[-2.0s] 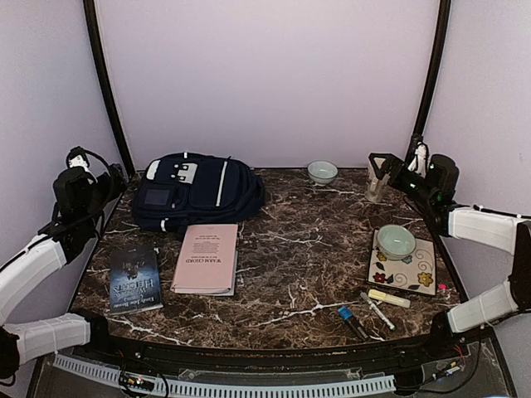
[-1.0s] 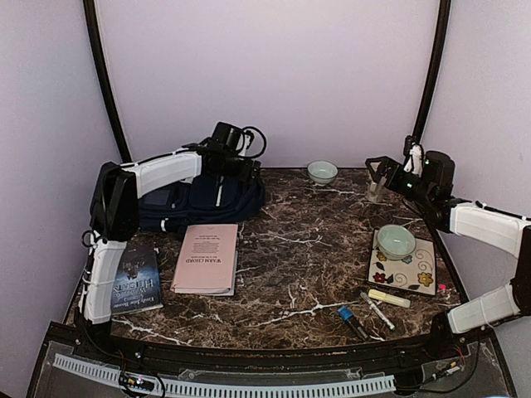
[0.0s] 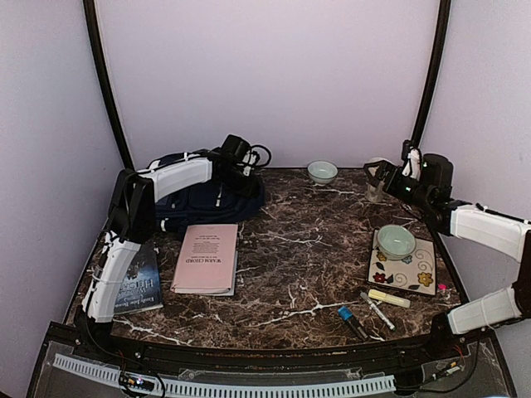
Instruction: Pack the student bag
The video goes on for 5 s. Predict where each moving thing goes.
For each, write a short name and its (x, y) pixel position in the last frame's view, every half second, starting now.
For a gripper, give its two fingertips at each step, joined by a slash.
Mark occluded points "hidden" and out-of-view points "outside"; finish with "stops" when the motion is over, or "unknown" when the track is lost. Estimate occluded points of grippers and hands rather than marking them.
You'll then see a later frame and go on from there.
navy backpack: (197, 192) (200, 193) (214, 196) (233, 202) (233, 210) (234, 215) (238, 212) (236, 213) (246, 212) (250, 213) (247, 217)
pink Warm Chord book: (207, 259) (208, 261) (211, 268) (213, 273) (213, 272) (213, 272) (213, 272) (211, 273) (210, 274) (203, 275) (187, 277)
robot's left gripper: (249, 191)/(253, 193) (256, 197)/(257, 197) (268, 187)/(268, 187) (280, 201)/(280, 202) (275, 223)/(276, 225) (238, 194)/(260, 208) (166, 227)/(196, 226) (179, 236)/(195, 231) (197, 219)/(198, 219) (203, 203)/(205, 203) (202, 198)/(207, 199)
robot's right gripper: (364, 167)/(384, 178) (354, 172)/(374, 182) (354, 167)/(376, 177) (355, 166)/(376, 176) (338, 183)/(359, 192) (296, 193)/(318, 197) (282, 207)/(297, 211) (285, 210)/(286, 210) (293, 204)/(294, 205) (285, 214)/(286, 214) (271, 237)/(271, 237)

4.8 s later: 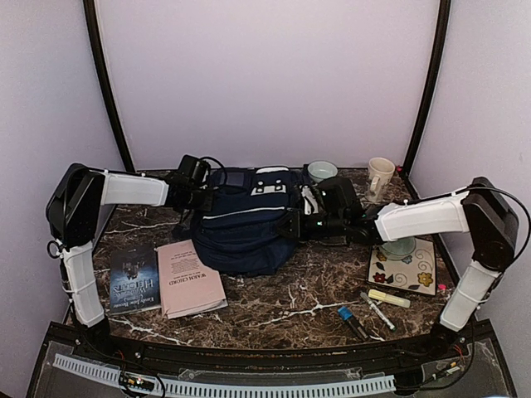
robot's left gripper: (205, 200)/(207, 200) (206, 188)/(213, 190) (197, 176)/(217, 182) (210, 184)/(233, 197) (234, 190)/(251, 210) (261, 217)/(270, 241) (277, 243)/(285, 263) (273, 236)/(279, 249) (276, 239)/(277, 241) (277, 239)/(278, 240) (279, 236)/(280, 238)
robot's right gripper: (275, 230)/(275, 230) (263, 245)/(266, 245) (261, 243)/(270, 242) (275, 231)/(288, 227) (301, 230)/(317, 226) (309, 241)/(326, 235) (312, 243)/(330, 237) (314, 247)/(331, 241) (310, 256)/(324, 247) (296, 257)/(308, 247) (296, 248)/(306, 239)

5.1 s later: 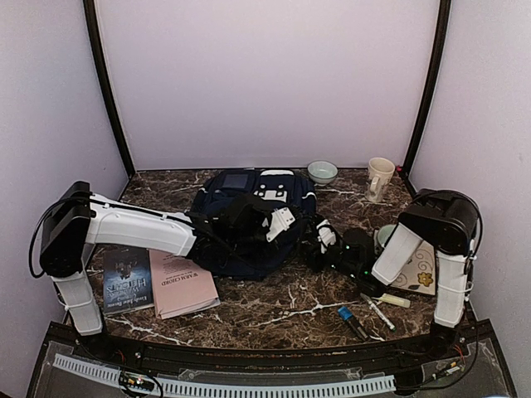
navy backpack: (252, 221) (252, 221) (252, 221) (257, 224) (259, 226) (260, 226) (261, 226) (265, 224) (267, 224) (272, 223) (275, 224)
robot's left gripper: (280, 235)/(281, 237) (280, 235)/(281, 236) (279, 233)/(281, 234) (286, 236)/(287, 238) (283, 228)/(301, 250) (245, 223)/(262, 252) (253, 247)/(258, 256) (270, 249)/(271, 250) (275, 238)/(284, 253) (262, 229)/(271, 244) (275, 232)/(283, 247)
robot's right gripper: (294, 245)/(304, 237) (295, 244)/(297, 243) (297, 246)/(299, 245) (287, 262)/(288, 261) (293, 263)/(294, 262) (299, 261)/(300, 260) (302, 258)/(303, 258) (299, 261)/(300, 261) (298, 261)/(300, 260) (315, 252)/(316, 251) (322, 253)/(323, 253)

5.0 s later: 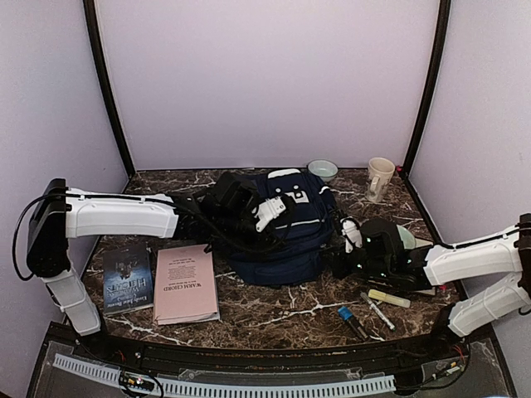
navy backpack: (275, 224) (275, 225) (275, 226) (276, 226) (276, 226) (277, 226) (276, 226) (272, 225) (267, 224) (266, 226) (262, 223)
robot's left gripper: (275, 232)/(282, 246) (286, 240)/(292, 252) (291, 248)/(291, 249) (288, 246)/(288, 247) (289, 246)/(289, 246) (291, 248)/(292, 248) (288, 245)/(288, 245) (272, 238)/(273, 239) (254, 235)/(255, 236) (253, 239)/(254, 239) (252, 224)/(263, 242)
robot's right gripper: (322, 253)/(323, 252) (322, 254)/(323, 253) (320, 255)/(322, 255) (299, 262)/(300, 261) (303, 262)/(304, 261) (296, 263)/(297, 263) (285, 264)/(294, 264) (304, 263)/(319, 252) (299, 264)/(313, 235) (281, 255)/(287, 229) (278, 253)/(278, 252)

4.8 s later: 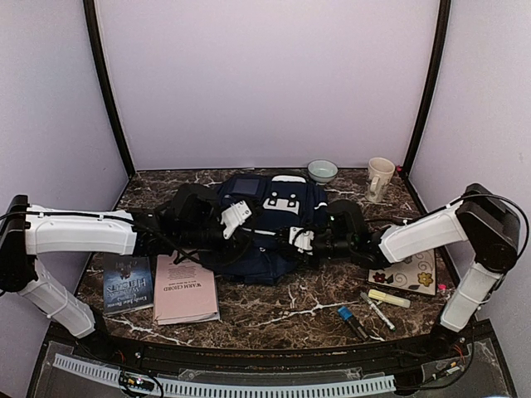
navy backpack: (263, 226) (260, 216) (257, 211) (257, 213) (254, 213) (250, 213) (252, 214) (253, 215) (254, 220) (253, 228) (257, 227)
robot's left gripper: (250, 237)/(252, 242) (256, 208)/(274, 228) (237, 218)/(256, 229) (233, 219)/(252, 226) (239, 223)/(258, 237) (240, 221)/(256, 240) (245, 222)/(250, 228) (248, 223)/(249, 224) (230, 201)/(247, 219) (235, 223)/(248, 237) (240, 245)/(260, 259)
robot's right gripper: (277, 251)/(278, 250) (269, 237)/(270, 235) (258, 227)/(259, 226) (256, 231)/(257, 230) (254, 233)/(254, 232) (253, 230)/(253, 230) (255, 233)/(255, 233) (255, 232)/(255, 231) (259, 239)/(259, 238) (264, 251)/(269, 245) (273, 252)/(280, 244)

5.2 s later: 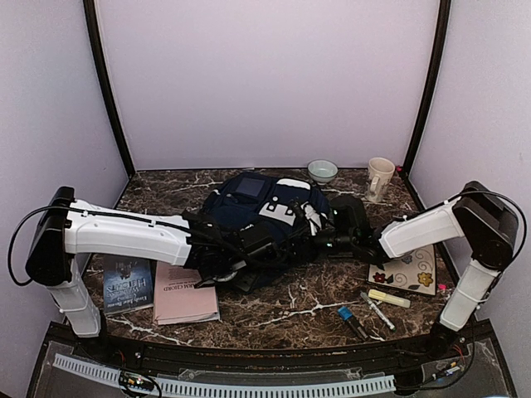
robot's left gripper: (231, 261)/(253, 274) (239, 265)/(262, 275) (243, 264)/(260, 271) (247, 264)/(248, 264) (249, 252)/(249, 253) (249, 251)/(249, 252) (249, 253)/(249, 254) (247, 252)/(247, 252) (233, 251)/(234, 251) stops
robot's right gripper: (276, 249)/(285, 242) (281, 248)/(290, 241) (282, 250)/(291, 243) (282, 248)/(289, 242) (277, 259)/(286, 248) (266, 255)/(280, 235) (259, 258)/(270, 241) (265, 257)/(265, 256) (275, 257)/(276, 256) (266, 255)/(277, 237) (248, 260)/(258, 243)

